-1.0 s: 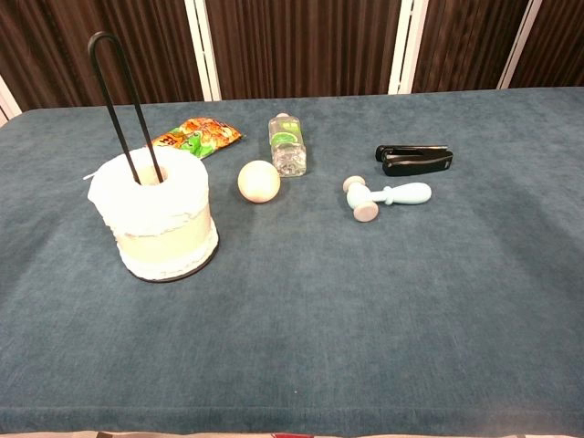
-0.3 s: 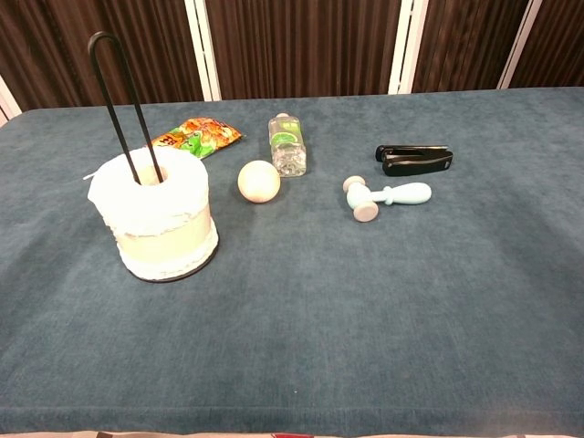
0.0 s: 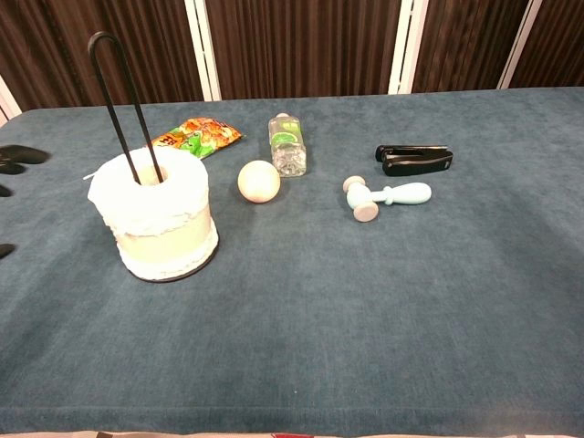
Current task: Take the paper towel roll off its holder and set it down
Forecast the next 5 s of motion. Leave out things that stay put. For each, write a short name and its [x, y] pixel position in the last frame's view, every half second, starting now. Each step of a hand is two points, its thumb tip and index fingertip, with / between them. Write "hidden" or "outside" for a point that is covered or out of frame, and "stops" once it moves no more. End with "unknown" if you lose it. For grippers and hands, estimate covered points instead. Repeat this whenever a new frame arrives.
white paper towel roll: [156, 214] [158, 212] [186, 208] [196, 207] [179, 197] [111, 80] hidden [0, 55] [4, 157] [9, 201] [4, 224]
black wire paper towel holder: [148, 168] [150, 167] [177, 162] [187, 162] [172, 160] [151, 157] [146, 158] stops
left robot hand: [14, 247]/[48, 156] [116, 241]/[136, 156] [166, 233]/[176, 152] [180, 206]/[182, 167] [157, 180]/[158, 154] [69, 42]/[63, 30] outside outside outside outside outside

